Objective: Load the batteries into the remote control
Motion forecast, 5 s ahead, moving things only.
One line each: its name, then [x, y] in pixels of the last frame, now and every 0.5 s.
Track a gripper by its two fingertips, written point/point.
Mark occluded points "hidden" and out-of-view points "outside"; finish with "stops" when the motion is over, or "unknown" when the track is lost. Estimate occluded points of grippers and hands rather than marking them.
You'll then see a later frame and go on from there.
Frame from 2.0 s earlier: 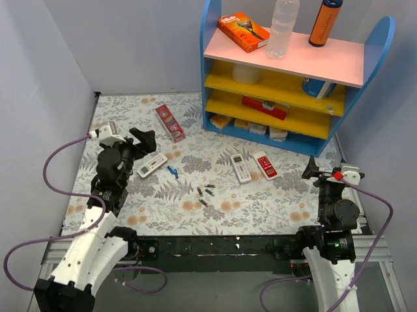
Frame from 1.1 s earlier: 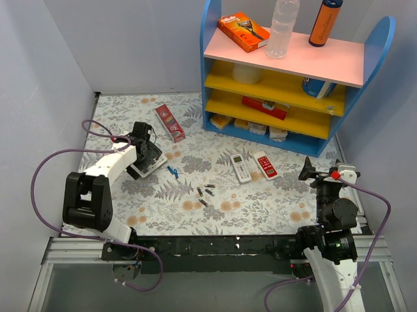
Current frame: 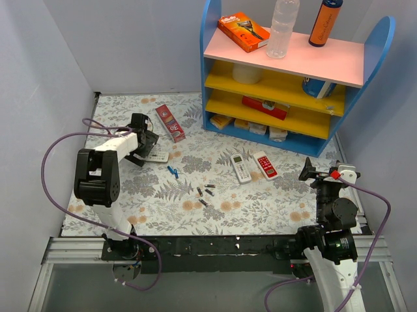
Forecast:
white remote control with grey back: [152, 157] [152, 155] [152, 156] [156, 159] [172, 143] [193, 149] [200, 152] [202, 154] [202, 155] [200, 158] [200, 161]
robot's left gripper: [143, 163]/[153, 144] [142, 161]/[152, 143] [143, 159]/[149, 150] [147, 160]/[153, 152] [167, 138]/[173, 131] [192, 140]/[194, 138] [200, 141]/[201, 142] [204, 144]/[204, 146] [201, 145]/[205, 149] [194, 144]/[205, 146] [193, 150]/[205, 149]
robot's right gripper: [308, 157]/[336, 160] [308, 157]/[336, 160] [307, 157]/[335, 159] [282, 157]/[306, 148] [251, 169]/[264, 162] [221, 176]/[227, 169] [206, 171]/[207, 159] [197, 173]/[196, 166] [198, 173]/[197, 166] [194, 172]/[202, 165] [196, 176]/[206, 169]

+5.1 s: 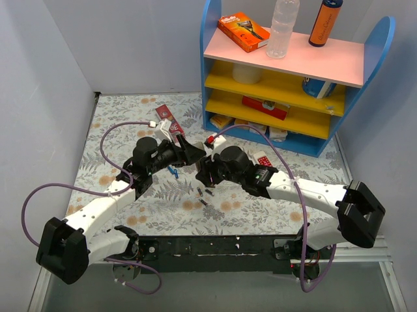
white remote control with grey back: [200, 161] [199, 165] [199, 170] [203, 175] [204, 174] [204, 174] [204, 173] [203, 172] stops
robot's left gripper: [195, 153]/[205, 151] [197, 153]/[201, 153] [198, 159]/[202, 158] [203, 163]/[206, 162] [204, 161]/[207, 160] [204, 162]/[208, 162] [205, 163]/[208, 162] [204, 161]/[208, 160] [204, 160]/[207, 160] [204, 158]/[208, 157] [204, 161]/[208, 161]
robot's right gripper: [196, 176]/[206, 169] [195, 179]/[205, 172] [197, 177]/[210, 163] [211, 186]/[221, 163] [210, 190]/[215, 170] [208, 189]/[212, 173] [208, 188]/[211, 174] [207, 186]/[209, 176] [205, 185]/[207, 175] [206, 179]/[208, 174] [208, 166]/[209, 164]

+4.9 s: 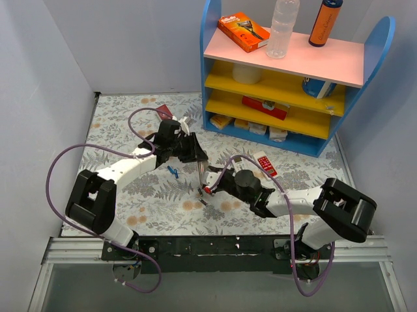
robot's right gripper: [207, 169]/[208, 166] [206, 174]/[210, 162] [206, 184]/[209, 170] [204, 181]/[208, 169] [204, 180]/[207, 167] [202, 179]/[207, 164] [203, 180]/[209, 161] [202, 180]/[209, 161] [202, 179]/[209, 160] [206, 174]/[215, 157] [209, 169]/[219, 154]

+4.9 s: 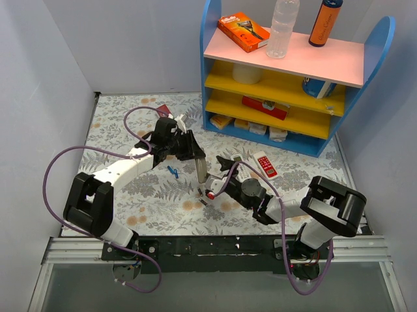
white remote control with grey back: [201, 166] [197, 165] [194, 163] [196, 166] [196, 167] [196, 168] [195, 168] [195, 165] [196, 160] [196, 159] [195, 157]
robot's left gripper: [201, 156]/[205, 155] [197, 158]/[201, 157] [195, 153]/[198, 152] [198, 156]/[200, 155] [198, 158]/[201, 156] [198, 158]/[201, 157] [198, 158]/[201, 157] [198, 155]/[201, 155] [199, 150]/[202, 149] [197, 150]/[200, 149] [195, 146]/[199, 146]
robot's right gripper: [207, 172]/[216, 156] [207, 169]/[218, 151] [203, 185]/[210, 163] [200, 181]/[207, 159] [198, 180]/[204, 158] [198, 183]/[203, 161] [197, 181]/[203, 159] [197, 177]/[203, 158] [198, 171]/[205, 154] [199, 171]/[205, 155] [203, 166]/[209, 151]

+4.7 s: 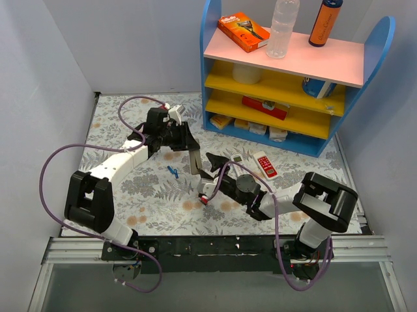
white remote control with grey back: [195, 157] [194, 157] [192, 156] [188, 155] [181, 157] [173, 164] [167, 163] [165, 163] [164, 164] [173, 165] [186, 164]
black battery: [203, 202] [203, 202] [203, 202] [203, 202] [203, 202] [203, 202] [203, 202] [203, 202] [204, 202] hidden [199, 168]
robot's left gripper: [196, 148]/[199, 147] [195, 147]/[199, 146] [193, 149]/[197, 148] [188, 148]/[193, 147] [176, 146]/[180, 145] [169, 153]/[173, 153] [162, 152]/[167, 152] [160, 152]/[165, 152] [160, 153]/[165, 152] [168, 153]/[172, 153] [184, 152]/[187, 152]
robot's right gripper: [200, 168]/[206, 153] [206, 166]/[212, 151] [207, 165]/[214, 150] [214, 171]/[223, 155] [210, 173]/[224, 156] [214, 193]/[221, 187] [203, 197]/[207, 194] [200, 201]/[203, 197] [202, 202]/[204, 200] [206, 195]/[207, 194] [200, 168]/[200, 167]

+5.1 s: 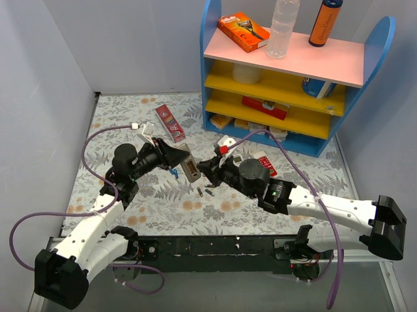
black battery: [199, 168] [194, 166] [194, 168] [192, 170] [191, 171] stops
robot's right gripper: [198, 164]/[198, 164] [192, 161]/[192, 160] [194, 163]/[195, 163] [192, 167]/[193, 166] [190, 167]/[190, 167] [190, 167]/[191, 166] [191, 167]/[191, 167] [190, 168]/[191, 167] [188, 170]/[191, 168] [188, 170]/[192, 167] [190, 170]/[195, 167]

